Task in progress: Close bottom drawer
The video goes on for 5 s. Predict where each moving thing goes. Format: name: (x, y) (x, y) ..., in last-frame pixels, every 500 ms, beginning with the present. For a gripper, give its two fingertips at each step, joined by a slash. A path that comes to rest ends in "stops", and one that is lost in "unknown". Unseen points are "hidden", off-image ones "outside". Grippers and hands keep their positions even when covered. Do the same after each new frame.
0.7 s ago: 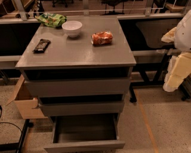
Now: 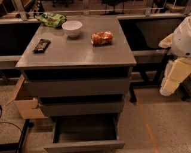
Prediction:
white gripper with yellow padded fingers: (159, 45)/(164, 94) (144, 70)/(148, 113) (132, 91)/(133, 129) (123, 103)/(122, 139) (123, 106)/(121, 140) (116, 118)/(117, 150) (108, 131)/(110, 152) (101, 141)/(104, 152) (97, 146)/(101, 152) (96, 148)/(98, 152) (94, 151)/(96, 152)

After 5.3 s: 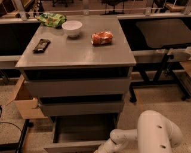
grey drawer: (84, 134) (84, 133) (84, 133) (84, 132) (84, 131) (84, 129) (84, 126) (84, 124) (84, 123) (84, 122) (84, 121)
white gripper with yellow padded fingers: (93, 152)/(95, 152) (90, 152)/(92, 152) (87, 152)/(88, 152) (84, 152)/(86, 152) (83, 149)/(84, 151) (83, 146)/(83, 148) (81, 140)/(82, 142) (80, 135)/(80, 137) (79, 132)/(79, 134) (77, 127)/(78, 129) (76, 125)/(76, 127)

